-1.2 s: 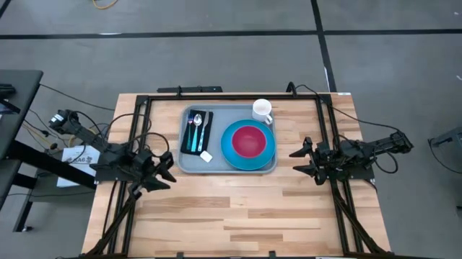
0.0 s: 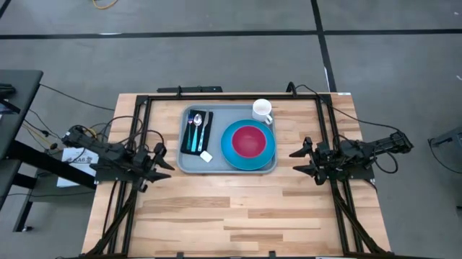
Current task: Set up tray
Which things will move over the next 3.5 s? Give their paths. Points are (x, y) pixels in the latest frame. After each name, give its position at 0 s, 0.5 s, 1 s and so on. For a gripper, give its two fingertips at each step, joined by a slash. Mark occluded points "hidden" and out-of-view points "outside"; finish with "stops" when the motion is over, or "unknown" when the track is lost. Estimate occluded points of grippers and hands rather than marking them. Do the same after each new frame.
robot's left gripper: (174, 170)/(171, 176) (177, 169)/(175, 176) (181, 158)/(180, 165) stops

